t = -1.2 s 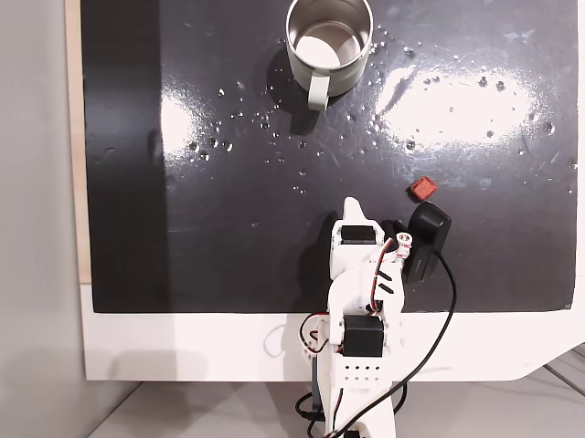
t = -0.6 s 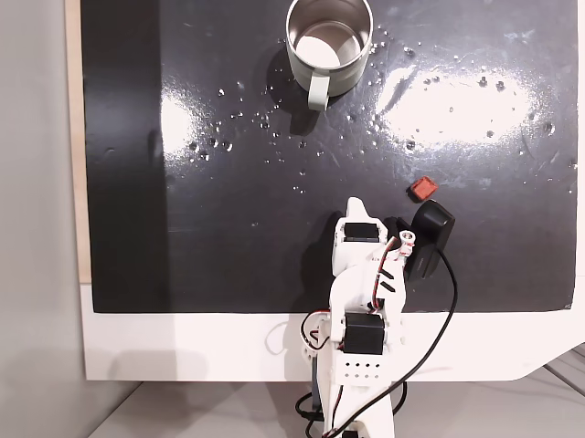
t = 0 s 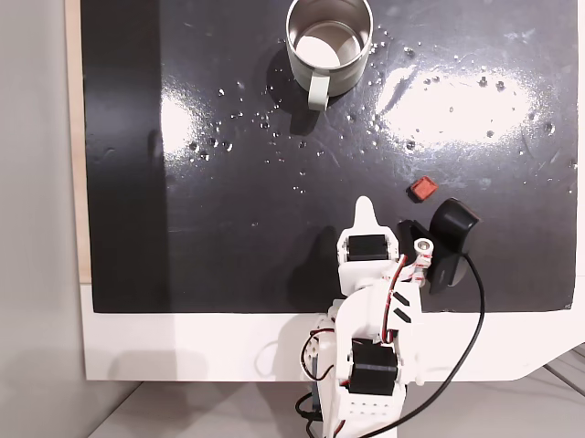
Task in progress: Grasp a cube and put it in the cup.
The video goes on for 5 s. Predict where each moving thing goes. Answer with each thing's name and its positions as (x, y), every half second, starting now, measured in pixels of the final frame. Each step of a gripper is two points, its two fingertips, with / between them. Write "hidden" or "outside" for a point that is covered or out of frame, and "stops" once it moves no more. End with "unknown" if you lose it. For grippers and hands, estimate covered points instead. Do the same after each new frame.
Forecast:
gripper: (370, 200)/(370, 200) (413, 193)/(413, 193) (437, 181)/(437, 181) (424, 194)/(424, 194) (416, 205)/(409, 197) (423, 213)/(392, 175) (433, 202)/(407, 162) (434, 200)/(410, 162) (434, 198)/(412, 163) (433, 198)/(422, 179) (433, 198)/(427, 188)

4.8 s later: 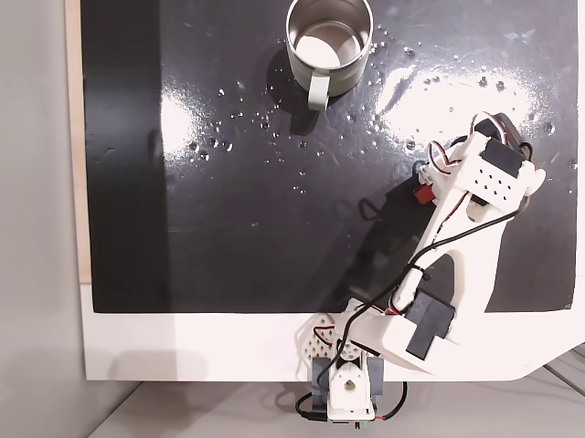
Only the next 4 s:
gripper: (433, 198)/(427, 188) (434, 193)/(428, 183) (440, 189)/(433, 176) (453, 169)/(447, 155) (427, 106)/(422, 91) (380, 59)/(377, 45) (330, 36)/(325, 22) (329, 41)/(317, 2) (362, 42)/outside

